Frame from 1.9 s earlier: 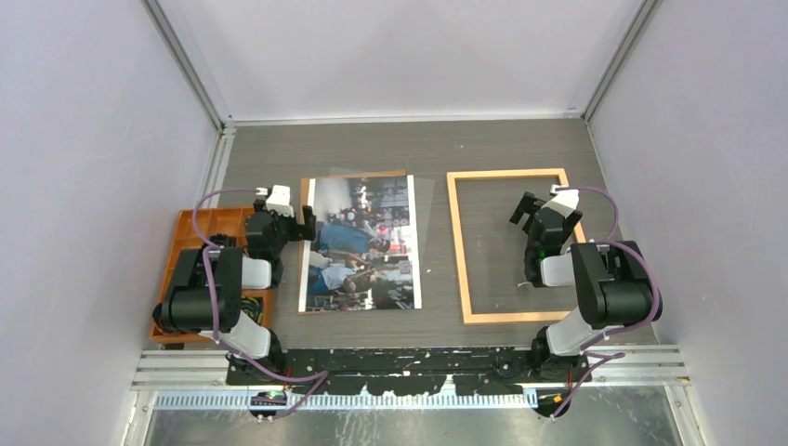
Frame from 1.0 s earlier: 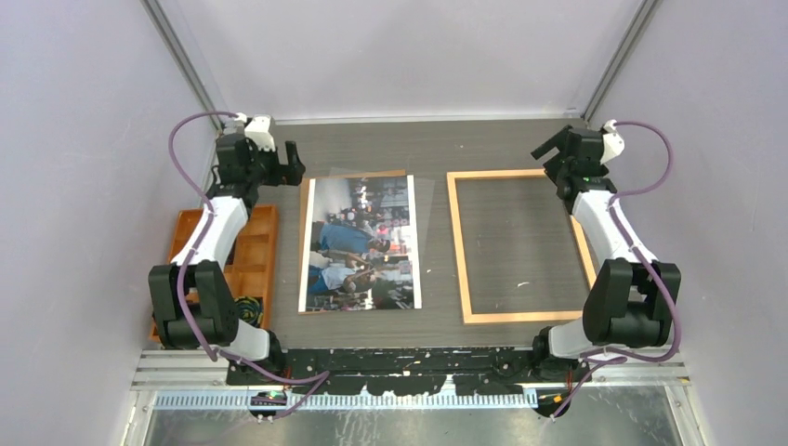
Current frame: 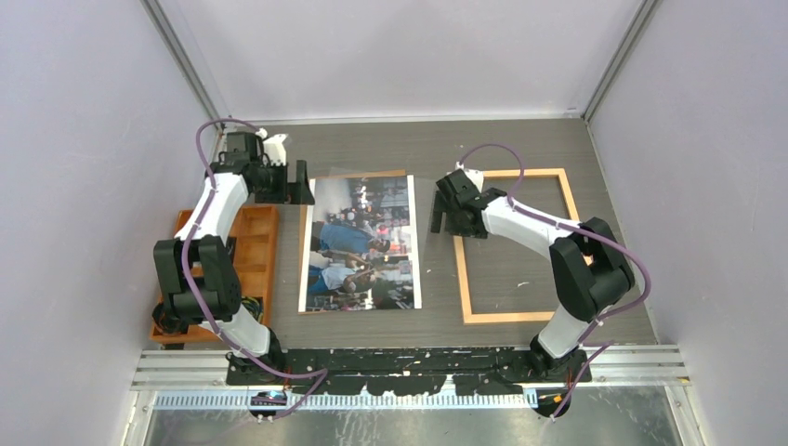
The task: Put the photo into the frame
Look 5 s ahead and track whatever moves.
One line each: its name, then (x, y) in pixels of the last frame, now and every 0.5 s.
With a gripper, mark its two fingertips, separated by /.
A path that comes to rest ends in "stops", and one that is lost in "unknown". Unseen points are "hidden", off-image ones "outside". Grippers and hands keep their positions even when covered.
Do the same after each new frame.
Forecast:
wooden picture frame: (516, 244) (511, 245) (488, 229) (446, 209) (429, 200) (434, 196) (439, 193) (445, 189) (459, 192) (469, 199) (470, 212)
clear plastic sheet: (372, 239) (372, 239) (372, 239) (372, 239) (372, 239) (372, 239) (372, 239) (372, 239) (372, 239) (367, 239) (355, 238)
robot's left gripper: (284, 201)/(313, 201) (297, 206)/(326, 209) (304, 209)/(332, 214) (320, 210)/(347, 217) (329, 199)/(356, 208) (360, 178)/(388, 192) (393, 170)/(421, 188) (413, 172)/(440, 192) (392, 175)/(420, 194) (382, 204)/(406, 225) (388, 206)/(409, 231)
robot's right gripper: (439, 230)/(471, 234) (448, 245)/(458, 246) (428, 216)/(436, 217) (399, 180)/(406, 184) (393, 163)/(398, 168) (403, 150)/(406, 156) (414, 141)/(425, 162) (432, 148)/(449, 160) (473, 155)/(483, 157) (506, 171)/(516, 173) (518, 191)/(528, 192)

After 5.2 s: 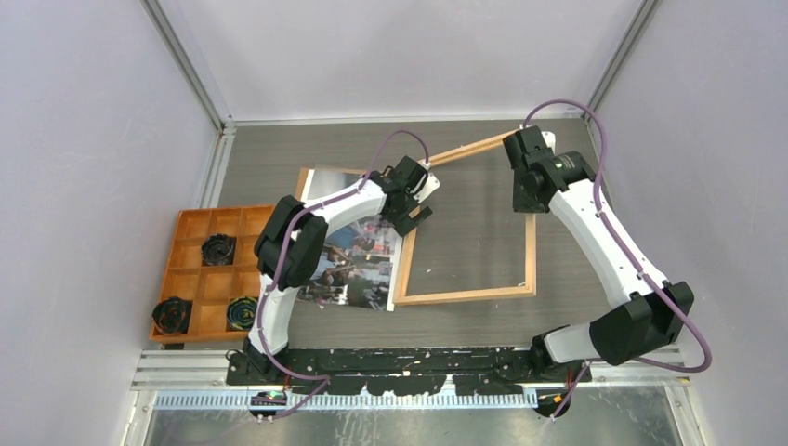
wooden picture frame: (468, 219) (475, 233) (478, 239) (478, 239) (490, 239) stops
robot's left gripper: (383, 205)/(403, 230) (384, 206)/(404, 231) (388, 208)/(408, 233) (389, 218)/(407, 244) (402, 225)/(419, 254) (390, 194)/(412, 218) (276, 170)/(304, 182) (275, 191)/(297, 202) stops
robot's right gripper: (525, 209)/(533, 209) (529, 226)/(533, 226) (514, 226)/(519, 226) (533, 220)/(557, 232) (533, 211)/(553, 224) (526, 198)/(549, 213) (401, 186)/(426, 195) (393, 202)/(415, 212) (396, 198)/(417, 208) (396, 188)/(409, 201) (384, 178)/(394, 190)

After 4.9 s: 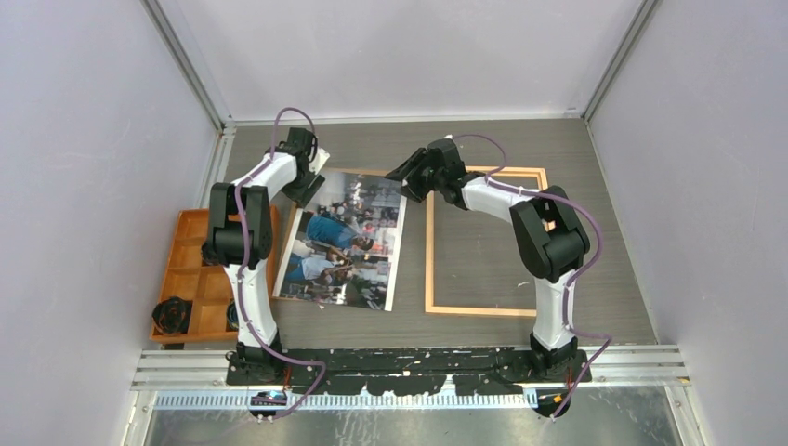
wooden picture frame: (494, 239) (494, 239) (494, 239) (494, 239) (494, 239) (494, 239) (489, 241) (477, 245) stops
clear plastic sheet: (345, 237) (344, 235) (345, 233) (410, 217) (483, 215) (492, 228) (490, 229) (482, 230) (472, 223) (464, 212) (462, 208)
robot's left gripper: (279, 193)/(299, 206) (279, 192)/(299, 206) (280, 193)/(300, 207) (288, 166)/(316, 183) (379, 193)/(404, 212) (411, 211)/(435, 223) (424, 223)/(437, 233) (415, 220)/(424, 230) (399, 204)/(419, 225) (338, 153)/(368, 165) (349, 203)/(375, 220)
robot's right gripper: (386, 178)/(396, 191) (379, 195)/(391, 205) (391, 205)/(392, 205) (431, 169)/(431, 170) (512, 183)/(513, 184) (534, 200)/(534, 200) (529, 200)/(529, 200) (514, 199)/(514, 199) (507, 193)/(507, 193) (487, 162)/(487, 162) (497, 178)/(497, 178)

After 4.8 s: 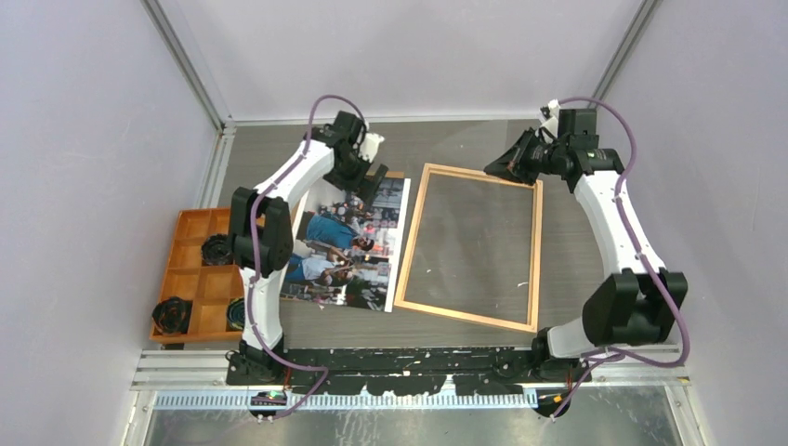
clear plastic sheet: (459, 205) (469, 216) (462, 234) (465, 240) stops
robot's left gripper: (345, 190)/(372, 204) (357, 204)/(381, 223) (357, 207)/(380, 227) (356, 211)/(379, 230) stops
robot's right gripper: (488, 171)/(488, 171) (506, 176)/(509, 182) (494, 204)/(499, 214) (490, 225)/(497, 240) (484, 234)/(499, 256) (477, 254)/(494, 278) (470, 246)/(479, 269) (470, 226)/(473, 247) (471, 245)/(482, 265) (465, 245)/(478, 262) (456, 235)/(465, 249)

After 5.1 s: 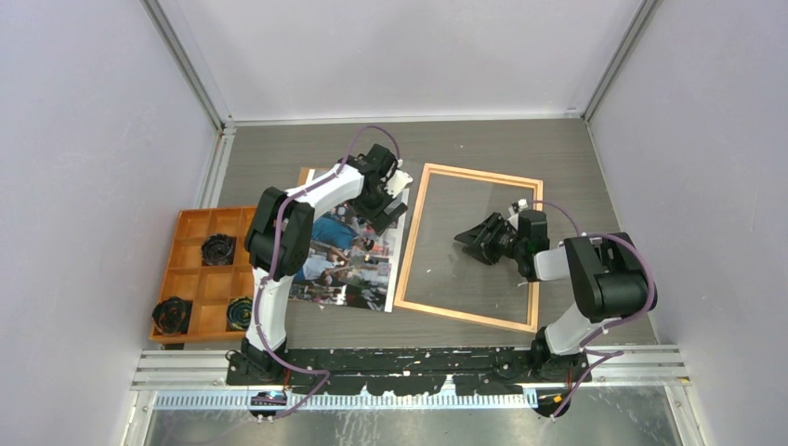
robot's left gripper: (360, 212)/(381, 234) (354, 191)/(376, 213) (348, 186)/(371, 207) (344, 195)/(367, 217) (348, 197)/(370, 220) (349, 197)/(371, 220) (351, 197)/(371, 221) (351, 197)/(372, 221) (352, 193)/(373, 217) (353, 190)/(374, 214) (361, 193)/(381, 218)
robot's right gripper: (456, 237)/(463, 247) (473, 224)/(475, 225) (488, 248)/(494, 252) (474, 238)/(499, 257) (469, 228)/(487, 251) (458, 222)/(471, 244) (454, 221)/(460, 242) (458, 228)/(459, 232) (477, 237)/(477, 237) (497, 246)/(497, 246) (503, 240)/(503, 240)

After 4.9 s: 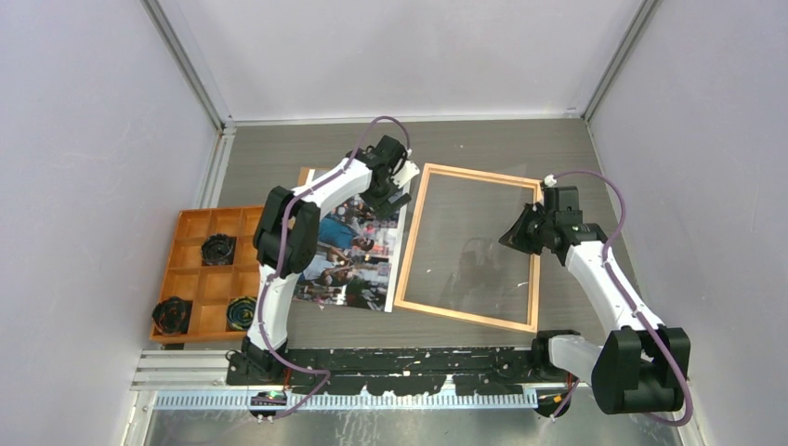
robot's right gripper: (502, 241)/(502, 241) (505, 245)/(505, 245) (507, 238)/(507, 238) (513, 240)/(513, 240) (512, 237)/(512, 237) (510, 230)/(511, 230) (512, 231)/(512, 231) (513, 230)/(514, 230) (516, 232)/(516, 232) (517, 237)/(517, 237) (508, 222)/(508, 222)

